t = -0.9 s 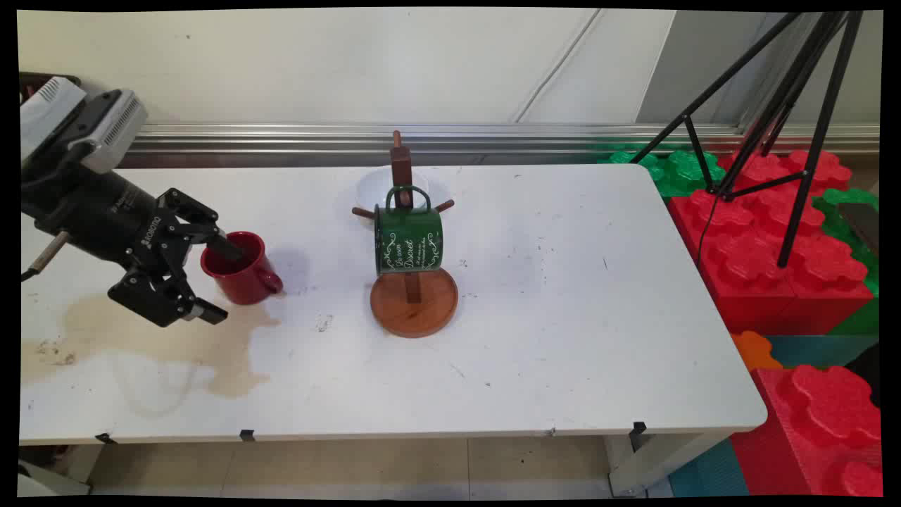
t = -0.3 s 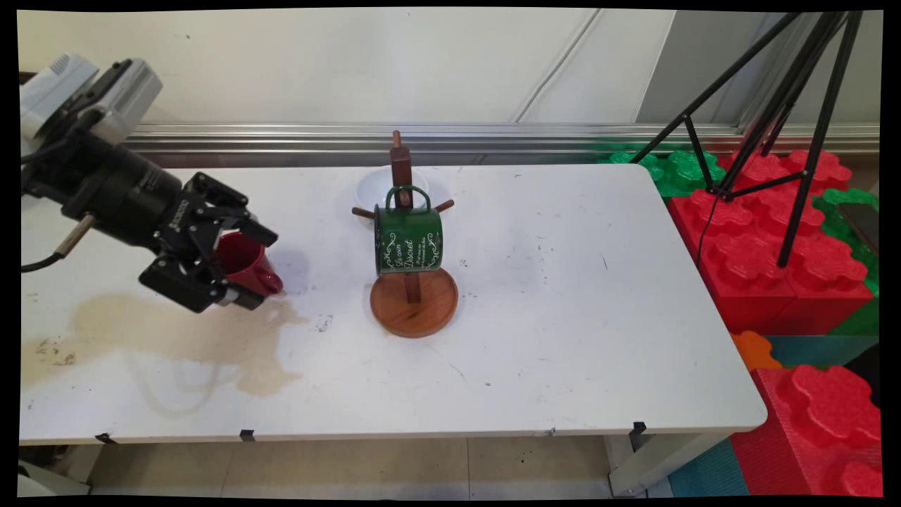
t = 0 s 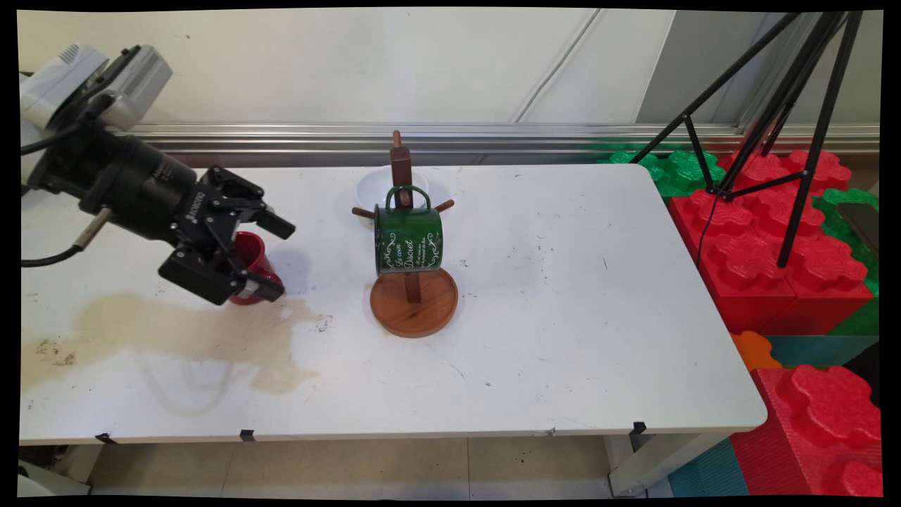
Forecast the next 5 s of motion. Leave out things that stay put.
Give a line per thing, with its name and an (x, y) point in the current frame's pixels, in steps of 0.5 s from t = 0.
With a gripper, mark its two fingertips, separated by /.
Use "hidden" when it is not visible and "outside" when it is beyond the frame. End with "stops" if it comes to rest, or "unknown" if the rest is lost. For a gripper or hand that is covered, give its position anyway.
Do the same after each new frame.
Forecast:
robot gripper: (291, 232)/(279, 296) (323, 229)/(319, 288) (347, 236)/(348, 294) (370, 239)/(377, 294) (390, 234)/(395, 288) (400, 231)/(406, 284) (405, 233)/(413, 281) (412, 251)/(416, 266) (411, 257)/(413, 269) (409, 263)/(409, 271) (411, 268)/(411, 276)

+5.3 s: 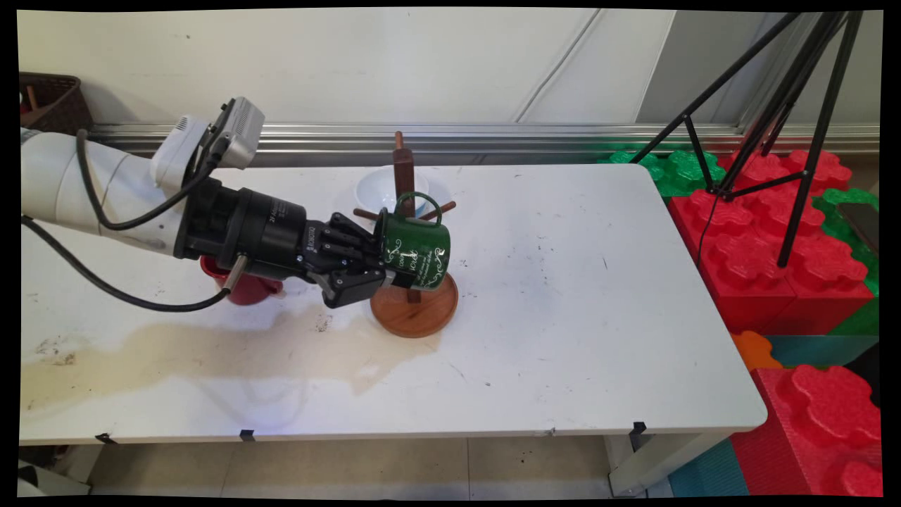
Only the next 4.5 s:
green mug with white lettering: (415, 249) (419, 256) (400, 278) (370, 294) (335, 305) (299, 316) (272, 314) (260, 317) (254, 320) (253, 326)
robot gripper: (414, 272)/(414, 280) (417, 278)/(417, 288) (395, 302)/(394, 311) (363, 318)/(361, 327) (324, 330)/(322, 338) (286, 341)/(283, 349) (258, 341)/(253, 346) (247, 341)/(243, 347) (243, 344)/(239, 350) (243, 349)/(239, 355)

